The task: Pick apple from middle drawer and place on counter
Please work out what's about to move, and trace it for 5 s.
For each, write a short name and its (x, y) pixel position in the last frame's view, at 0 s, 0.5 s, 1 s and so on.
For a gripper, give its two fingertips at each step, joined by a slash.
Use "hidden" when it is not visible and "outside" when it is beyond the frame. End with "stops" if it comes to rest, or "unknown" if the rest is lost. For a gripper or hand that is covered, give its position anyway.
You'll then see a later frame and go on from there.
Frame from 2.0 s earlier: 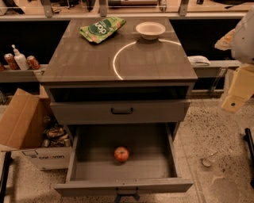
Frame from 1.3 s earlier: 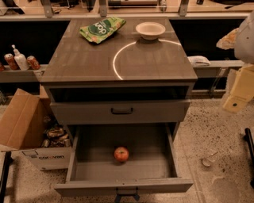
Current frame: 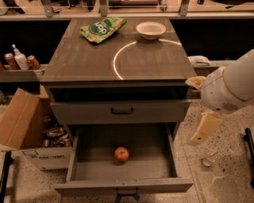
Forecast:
robot gripper: (186, 82)/(191, 143) (172, 104)/(175, 159) (157, 121)/(160, 171) (149, 131)/(151, 178) (149, 132)/(151, 177) (148, 134)/(150, 176) (144, 136)/(144, 174) (143, 136)/(141, 172) (139, 135)/(135, 169) (132, 136)/(128, 170) (127, 137)/(124, 170)

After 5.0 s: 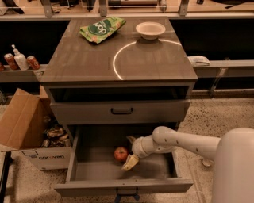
red apple: (121, 154) (121, 154) (121, 155) (125, 155) (135, 151) (143, 148) (143, 149) (139, 141) (137, 134) (139, 126) (145, 110)
robot gripper: (127, 137)/(124, 170) (124, 141)/(121, 167) (122, 145)/(119, 163) (124, 145)/(122, 163) (134, 141)/(134, 160) (140, 138)/(144, 158) (139, 139)/(144, 159) (134, 131)/(141, 152) (131, 123)/(140, 145) (132, 115)/(141, 138) (139, 98)/(146, 123)

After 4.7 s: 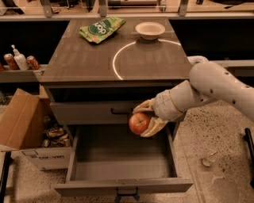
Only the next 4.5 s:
red apple: (140, 123) (148, 103) (152, 88) (153, 74) (155, 60) (154, 58) (152, 58) (149, 57) stops
robot gripper: (133, 111)/(142, 136) (141, 91)/(149, 116) (146, 75)/(152, 100) (149, 62)/(152, 85) (152, 49)/(153, 71) (153, 47)/(151, 67) (151, 48)/(148, 66) (149, 48)/(145, 65) (150, 45)/(146, 66) (153, 42)/(147, 67)

